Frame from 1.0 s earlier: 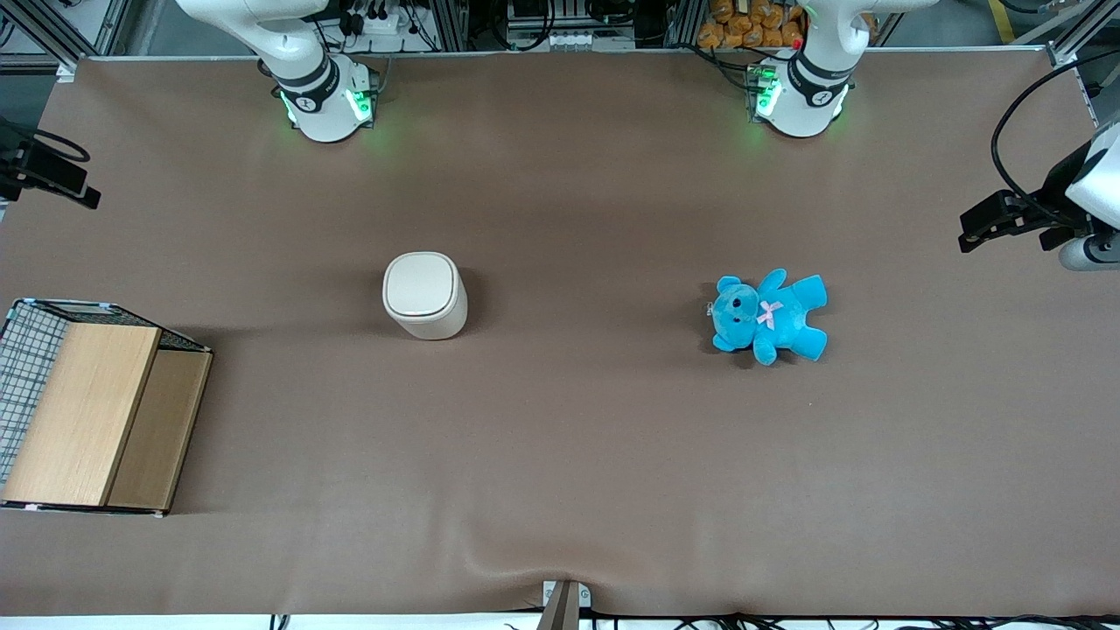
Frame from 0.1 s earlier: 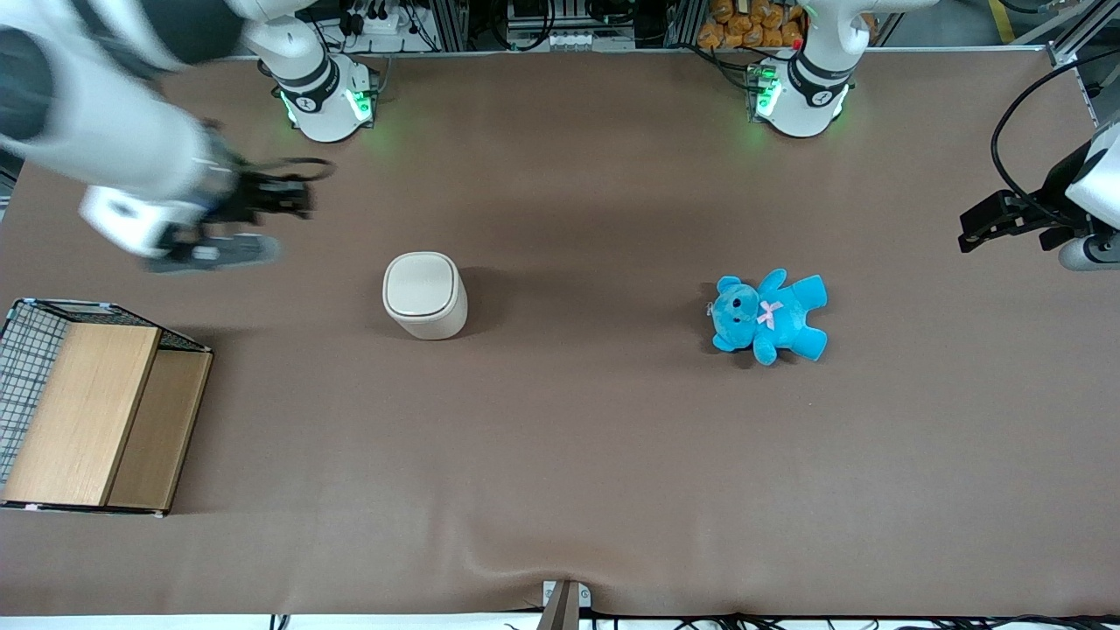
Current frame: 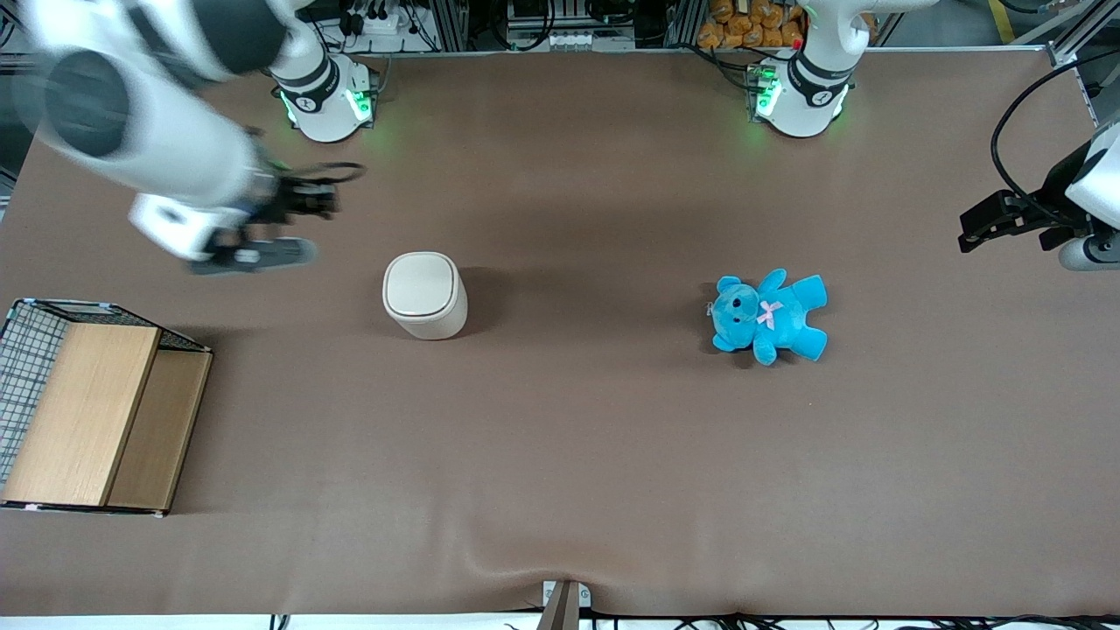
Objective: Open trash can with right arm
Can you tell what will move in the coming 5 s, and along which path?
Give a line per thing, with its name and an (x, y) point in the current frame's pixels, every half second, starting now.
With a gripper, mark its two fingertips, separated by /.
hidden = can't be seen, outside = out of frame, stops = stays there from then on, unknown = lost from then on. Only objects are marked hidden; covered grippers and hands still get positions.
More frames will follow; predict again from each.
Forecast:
gripper: (293, 218)/(332, 213) (385, 260)/(386, 260) (404, 283)/(404, 283) (408, 284)/(409, 283) (344, 280)/(367, 280) (155, 273)/(212, 276) (37, 201)/(108, 207) (16, 182)/(93, 189) (20, 179)/(97, 186) (37, 184)/(112, 191) (39, 184)/(113, 191)

